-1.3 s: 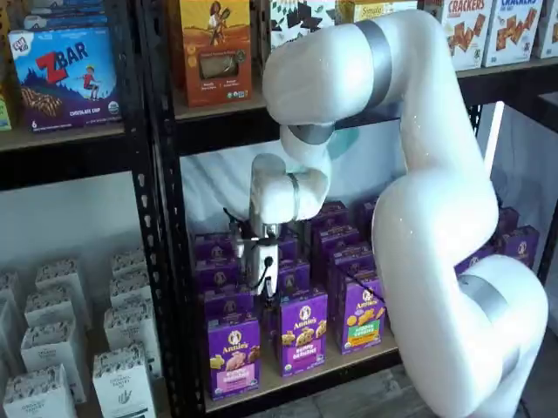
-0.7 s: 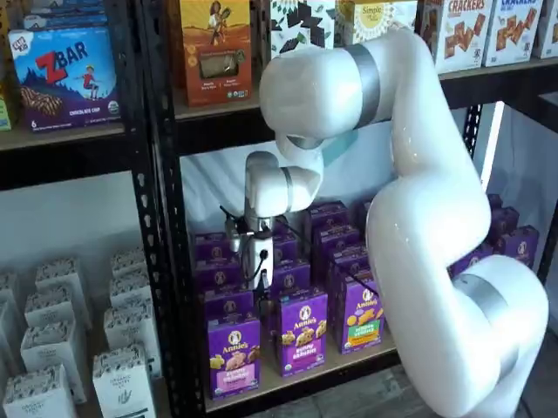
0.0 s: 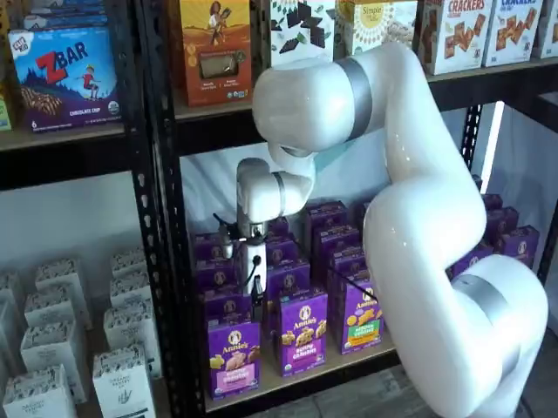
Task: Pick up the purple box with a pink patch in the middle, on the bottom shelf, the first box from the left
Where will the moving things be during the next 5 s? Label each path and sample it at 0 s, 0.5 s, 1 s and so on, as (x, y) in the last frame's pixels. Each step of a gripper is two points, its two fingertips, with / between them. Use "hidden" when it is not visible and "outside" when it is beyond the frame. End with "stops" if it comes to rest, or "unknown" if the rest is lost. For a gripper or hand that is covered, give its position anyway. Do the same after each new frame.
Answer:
white gripper with black fingers: (257, 322)/(252, 305) (255, 327)/(250, 309) (252, 332)/(247, 315) (248, 338)/(243, 321) (244, 345)/(239, 328) (242, 350)/(237, 332) (242, 352)/(236, 334) (242, 352)/(236, 335) (242, 352)/(236, 336) (241, 352)/(237, 339) (241, 352)/(238, 342)

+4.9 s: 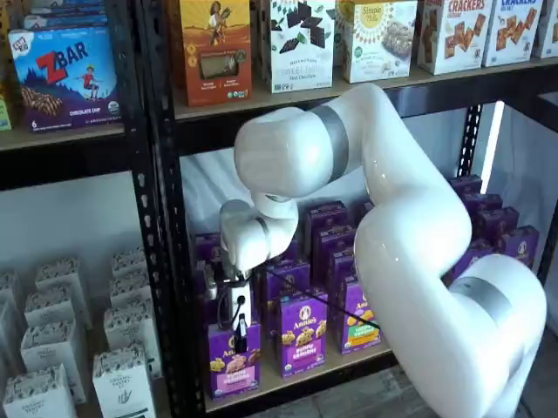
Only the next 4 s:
purple box with pink patch: (235, 359) (236, 360) (238, 361) (241, 361) (249, 360) (260, 359) (273, 358) (285, 356) (293, 353)
white gripper with black fingers: (241, 352)/(238, 342) (242, 352)/(240, 343) (244, 352)/(241, 343) (247, 352)/(244, 343) (256, 351)/(253, 342) (268, 350)/(264, 340) (281, 347)/(277, 338) (292, 345)/(289, 335) (302, 341)/(298, 331)

